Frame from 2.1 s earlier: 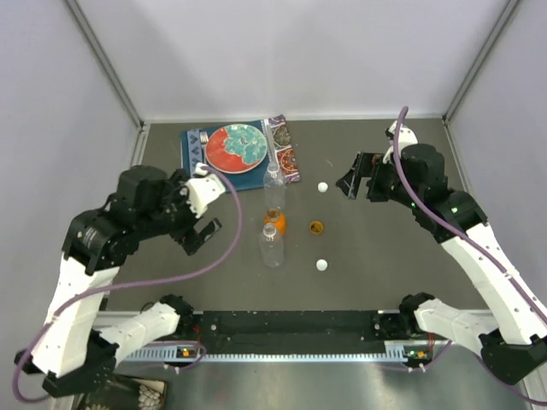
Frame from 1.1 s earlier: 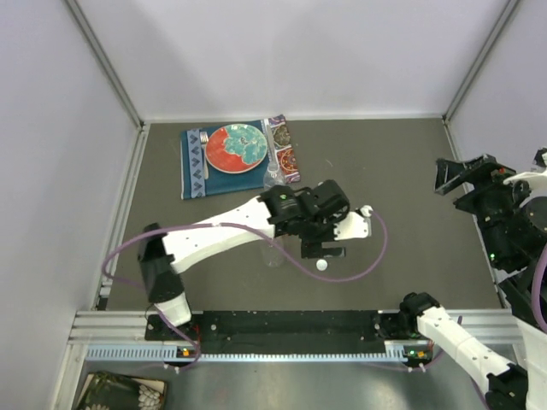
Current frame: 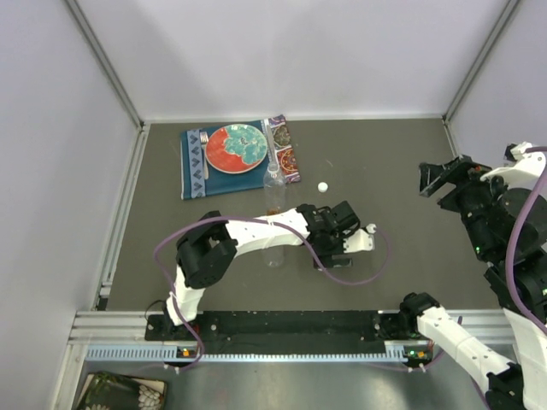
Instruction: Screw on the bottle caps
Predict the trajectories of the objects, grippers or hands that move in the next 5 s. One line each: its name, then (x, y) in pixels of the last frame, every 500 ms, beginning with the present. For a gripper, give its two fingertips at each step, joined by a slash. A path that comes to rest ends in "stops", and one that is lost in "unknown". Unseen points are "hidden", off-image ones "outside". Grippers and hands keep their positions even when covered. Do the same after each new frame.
white bottle cap with blue top: (321, 265) (321, 265) (322, 262) (323, 259) (328, 249) (327, 203) (314, 155) (316, 162) stops
robot's left gripper: (323, 237)/(323, 263) (321, 237)/(322, 263) (320, 241)/(321, 263) (322, 251)/(322, 255) (329, 246)/(329, 246) (328, 183)/(328, 183) (317, 157)/(317, 157) (318, 160)/(318, 160) (314, 160)/(314, 160) stops
robot's right gripper: (423, 160)/(453, 169) (420, 161)/(450, 169) (419, 161)/(449, 169) (415, 159)/(445, 167) (409, 158)/(436, 165) (390, 164)/(419, 163) (333, 185)/(352, 160) (324, 183)/(338, 154) (311, 176)/(321, 154) (306, 170)/(314, 154) (308, 167)/(313, 157)

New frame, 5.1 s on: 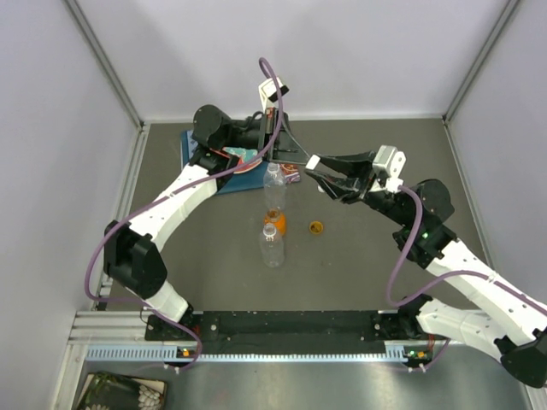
white bottle cap with blue top: (313, 162) (318, 180) (324, 194) (326, 192) (330, 190) (344, 187) (361, 187) stops
clear plastic bottle: (272, 246) (272, 246) (272, 246) (272, 246) (275, 245) (284, 249) (288, 265) (291, 274) (291, 279) stops
robot's left gripper: (313, 161)/(312, 160) (279, 143)/(282, 147) (247, 240)/(251, 255) (261, 224)/(263, 240) (275, 224)/(276, 239) (310, 234)/(311, 247) (325, 257)/(326, 267) (325, 272)/(325, 282) (324, 270)/(322, 297) (324, 265)/(322, 294) (311, 243)/(312, 276)
robot's right gripper: (308, 168)/(313, 158) (317, 184)/(321, 174) (320, 200)/(323, 191) (323, 198)/(327, 189) (325, 195)/(329, 187) (339, 191)/(344, 182) (352, 191)/(358, 183) (356, 192)/(362, 183) stops

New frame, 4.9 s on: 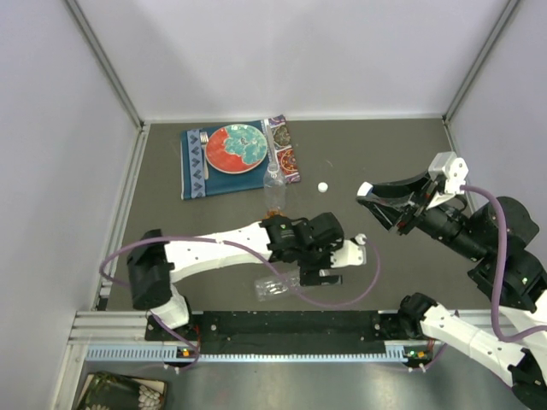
white bottle cap with blue top: (365, 190) (360, 190) (356, 190) (356, 190) (355, 189) (354, 192) (339, 205) (326, 216) (317, 224) (314, 223) (313, 220)
clear plastic bottle: (291, 283) (291, 284) (291, 287) (292, 284) (292, 286) (287, 279) (271, 229) (264, 222) (261, 228) stops
robot's left gripper: (316, 246)/(316, 279) (276, 257)/(281, 288) (272, 267)/(277, 297) (277, 272)/(279, 302) (275, 276)/(276, 301) (268, 269)/(269, 289) (252, 216)/(257, 238) (246, 222)/(249, 246) stops
robot's right gripper: (357, 193)/(363, 185) (352, 194)/(358, 186) (349, 194)/(354, 186) (348, 194)/(354, 185) (348, 193)/(354, 185) (347, 196)/(352, 188) (333, 211)/(337, 203) (324, 225)/(325, 215) (317, 231)/(317, 222) (314, 230)/(314, 221) (312, 226)/(312, 216)

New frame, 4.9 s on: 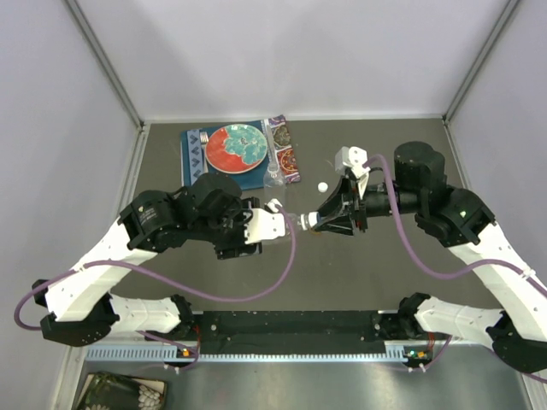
white bottle cap with blue top: (314, 220) (312, 226) (309, 224) (307, 220) (304, 214) (300, 205) (297, 198) (294, 195) (291, 193) (288, 185) (285, 176)
clear plastic bottle: (261, 227) (258, 233) (256, 231) (256, 225) (254, 218) (251, 211) (248, 203) (245, 199) (242, 195) (241, 192) (240, 190)
robot's left gripper: (248, 224)/(249, 249) (245, 228)/(246, 253) (245, 226)/(245, 251) (242, 216)/(243, 241) (240, 206)/(242, 229) (238, 195)/(241, 217) (237, 189)/(243, 210) (234, 189)/(240, 211) (228, 182)/(233, 203) (226, 180)/(232, 200) (227, 180)/(237, 200)
robot's right gripper: (312, 225)/(313, 216) (311, 233)/(310, 224) (308, 230)/(307, 221) (305, 228)/(305, 220) (302, 225)/(302, 217) (297, 214)/(300, 209) (296, 204)/(299, 201) (295, 203)/(298, 201) (290, 199)/(293, 200) (287, 194)/(290, 195) (284, 182)/(288, 183)

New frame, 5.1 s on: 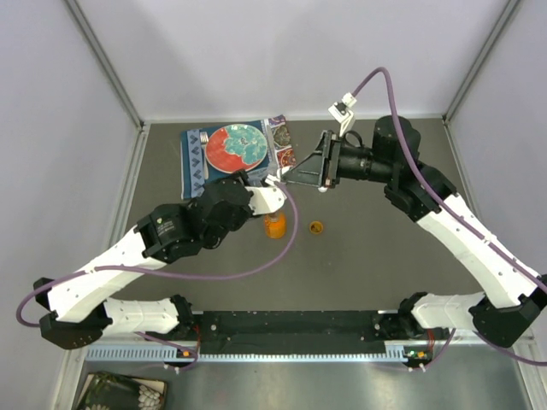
white bottle cap with blue top: (285, 174) (282, 156) (277, 141) (260, 156) (267, 173) (279, 172) (279, 172) (278, 173) (275, 171) (271, 163) (258, 142)
clear plastic bottle: (240, 190) (244, 180) (250, 173) (248, 193) (261, 211) (272, 211) (274, 212) (273, 212) (271, 210) (269, 202) (262, 179)
robot's left gripper: (228, 180)/(239, 200) (232, 176)/(247, 195) (236, 171)/(252, 190) (247, 184)/(258, 207) (276, 212)/(279, 236) (287, 210)/(288, 235) (290, 213)/(290, 237) (289, 213)/(290, 237) (288, 212)/(289, 236) (284, 202)/(287, 226) (264, 181)/(276, 200)
robot's right gripper: (282, 179)/(286, 179) (277, 166)/(284, 163) (283, 165)/(292, 153) (303, 182)/(308, 149) (302, 175)/(287, 130) (301, 181)/(276, 141) (294, 187)/(266, 152) (286, 190)/(266, 168) (279, 185)/(268, 173) (271, 177)/(263, 167) (255, 150)/(254, 140)

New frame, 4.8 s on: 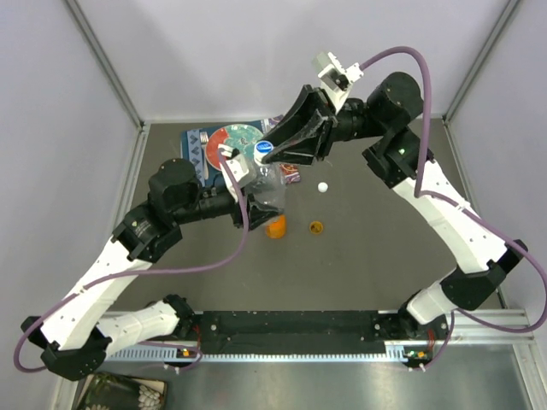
white bottle cap with blue top: (264, 149) (251, 132) (228, 116) (236, 131) (255, 159) (263, 173) (265, 173) (265, 174) (262, 166) (251, 144) (235, 134)
clear plastic bottle: (267, 188) (256, 168) (228, 151) (239, 165) (257, 194) (264, 213) (265, 215) (266, 215) (263, 204) (255, 179) (240, 166)
robot's left gripper: (274, 187)/(283, 208) (250, 174)/(265, 189) (221, 158)/(241, 168) (223, 154)/(243, 165) (274, 199)/(279, 222) (285, 221)/(281, 244) (286, 220)/(283, 243) (287, 220)/(284, 243) (280, 205)/(283, 227) (255, 178)/(268, 196) (240, 173)/(256, 187)
robot's right gripper: (261, 161)/(257, 151) (246, 141)/(248, 133) (220, 123)/(233, 115) (227, 136)/(243, 119) (281, 182)/(273, 157) (273, 176)/(257, 154) (279, 191)/(259, 170) (266, 187)/(255, 178) (260, 177)/(254, 169) (241, 149)/(242, 142) (227, 139)/(232, 132)

